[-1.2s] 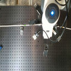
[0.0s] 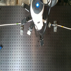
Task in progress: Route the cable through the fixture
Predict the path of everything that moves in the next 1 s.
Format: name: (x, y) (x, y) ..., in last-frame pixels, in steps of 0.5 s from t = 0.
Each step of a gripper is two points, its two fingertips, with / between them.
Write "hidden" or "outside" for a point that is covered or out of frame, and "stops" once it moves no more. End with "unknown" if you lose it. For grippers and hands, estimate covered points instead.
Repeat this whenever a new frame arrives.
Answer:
robot's right gripper: (37, 19)/(36, 19) (36, 23)/(36, 22) (36, 22)/(36, 21)

